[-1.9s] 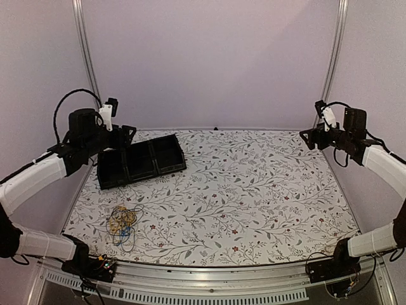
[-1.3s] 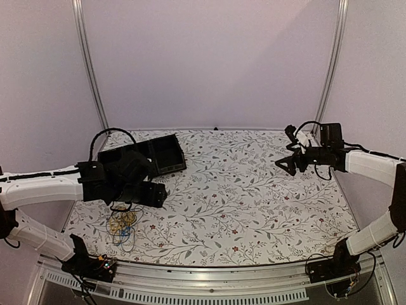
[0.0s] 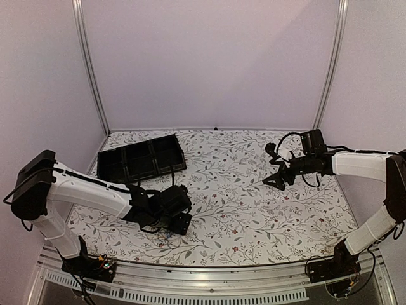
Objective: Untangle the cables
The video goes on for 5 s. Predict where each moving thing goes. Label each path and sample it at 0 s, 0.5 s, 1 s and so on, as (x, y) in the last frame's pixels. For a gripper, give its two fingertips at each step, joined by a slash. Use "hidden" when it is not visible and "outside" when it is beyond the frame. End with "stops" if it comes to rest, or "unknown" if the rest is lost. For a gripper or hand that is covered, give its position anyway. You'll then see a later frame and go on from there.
blue cable: (170, 236) (179, 221) (180, 221) (180, 221) (180, 221) (181, 221) (184, 213) (234, 73) (233, 112) (230, 160) (222, 184)
blue cable: (168, 235) (179, 228) (179, 227) (179, 227) (179, 227) (179, 227) (180, 226) (186, 221) stops
yellow cable bundle: (162, 229) (169, 217) (169, 217) (169, 217) (169, 217) (169, 217) (172, 217) (176, 214) stops
black cable: (165, 230) (173, 219) (173, 219) (173, 219) (173, 219) (173, 219) (176, 217) (181, 214) stops
robot's left gripper: (169, 216)/(189, 224) (154, 189)/(175, 193) (139, 201)/(157, 201) (148, 203)/(166, 203) (155, 204)/(173, 205) (168, 196)/(186, 198) (176, 195)/(194, 196) (175, 193)/(190, 192) (172, 192)/(188, 193) (162, 157)/(176, 159) (192, 155)/(198, 166)
robot's right gripper: (264, 182)/(271, 163) (248, 176)/(251, 161) (198, 187)/(200, 179) (192, 202)/(195, 195) (192, 206)/(193, 203) (193, 198)/(193, 198) (190, 174)/(190, 174) (250, 49)/(250, 49) (252, 94)/(252, 94) (245, 132)/(245, 132) (222, 171)/(222, 171)

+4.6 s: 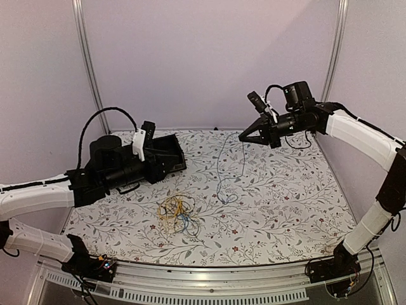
blue cable: (229, 172) (220, 189) (212, 202) (210, 198) (168, 144) (127, 152) (120, 158) (114, 163) (115, 170) (115, 173) (113, 170)
robot's left gripper: (168, 154)/(178, 159) (199, 165)/(204, 178) (205, 175)/(208, 184) (206, 170)/(206, 171) (152, 123)/(153, 124) (100, 136)/(101, 136) (92, 139)/(92, 139) (100, 145)/(101, 145) (110, 157)/(110, 157) (116, 166)/(116, 166) (94, 148)/(107, 145)
robot's right gripper: (239, 140)/(239, 140) (221, 171)/(221, 171) (221, 174)/(221, 174) (221, 168)/(220, 164) (261, 167)/(261, 158) (264, 177)/(266, 168) (263, 178)/(266, 170) stops

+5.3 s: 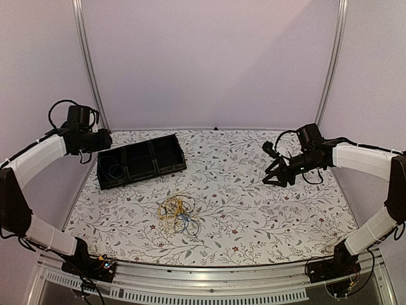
blue cable: (187, 224) (187, 224) (187, 224) (187, 224) (187, 224) (187, 224) (188, 223) (191, 218) (186, 204) (182, 180) (224, 65)
black cable: (180, 214) (180, 214) (180, 214) (180, 214) (180, 214) (180, 214) (180, 214) (183, 212) (181, 207) (181, 206) (178, 205)
robot's left gripper: (102, 144)/(113, 141) (159, 173)/(165, 176) (159, 211)/(166, 214) (159, 210)/(167, 211) (160, 212)/(168, 213) (160, 212)/(168, 213) (161, 214)/(169, 215) (163, 212)/(171, 213) (165, 195)/(174, 199) (181, 190)/(189, 192) (182, 191)/(183, 191)
robot's right gripper: (264, 181)/(267, 172) (253, 195)/(254, 188) (209, 214)/(208, 208) (188, 226)/(188, 219) (181, 225)/(183, 219) (182, 224)/(186, 219) (182, 223)/(186, 217) (188, 214)/(188, 213) (179, 194)/(179, 194) (174, 173)/(174, 173) (231, 47)/(231, 47)

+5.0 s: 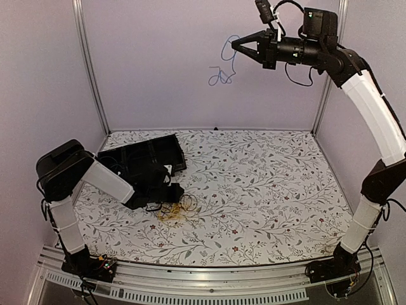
blue cable: (225, 65) (243, 128) (238, 175) (240, 191) (241, 199) (240, 200) (222, 184) (203, 168) (200, 164) (218, 166) (241, 160)
robot's left gripper: (182, 191)/(183, 191) (185, 192)/(192, 193) (170, 181)/(181, 184) (212, 187)/(221, 190) (226, 201)/(233, 203) (235, 205)/(241, 207) (222, 200)/(222, 201) (146, 157)/(146, 157) (111, 154)/(112, 153) (123, 154)/(125, 154) (173, 145)/(180, 148)
robot's right gripper: (231, 47)/(231, 47) (233, 96)/(233, 95) (230, 155)/(230, 155) (237, 177)/(237, 177) (241, 182)/(241, 182) (241, 182)/(241, 182) (244, 180)/(244, 180) (258, 165)/(258, 165) (260, 164)/(260, 164) (257, 162)/(257, 162) (241, 139)/(241, 139)

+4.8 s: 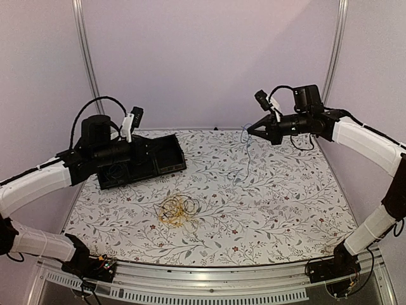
blue cable: (243, 158) (239, 165) (235, 170) (227, 177) (209, 191) (209, 191) (211, 192) (212, 191) (213, 189) stops
robot's left gripper: (157, 143)/(161, 145) (213, 154)/(221, 162) (232, 172)/(236, 176) (219, 164)/(220, 164) (170, 133)/(170, 133) (194, 171)/(202, 178) (205, 185)/(211, 195) (209, 183)/(209, 183) (191, 150)/(198, 158) (203, 175)/(208, 185) (211, 183)/(212, 185)
robot's right gripper: (248, 132)/(249, 132) (236, 149)/(236, 149) (234, 148)/(234, 148) (239, 151)/(239, 151) (233, 167)/(236, 163) (238, 171)/(241, 166) (241, 171)/(243, 165) (245, 168)/(248, 163) (248, 167)/(250, 162) (253, 168)/(256, 163) (254, 170)/(257, 164)

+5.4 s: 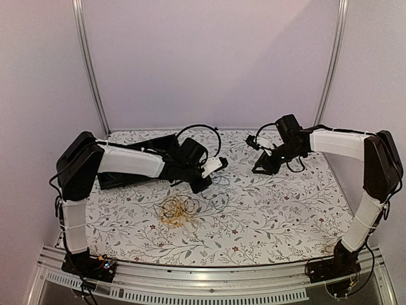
blue cable: (216, 191) (216, 191) (216, 191) (205, 177) (175, 138) (128, 149) (110, 162) (113, 168) (114, 171) stops
robot's left gripper: (210, 181)/(210, 182) (194, 144)/(202, 153) (204, 178)/(210, 187) (210, 180)/(210, 180) (170, 121)/(170, 121) (109, 132)/(110, 132) (91, 137)/(92, 137) (107, 152)/(107, 152) (117, 162)/(118, 162) (113, 167)/(114, 167) (105, 159)/(115, 158)

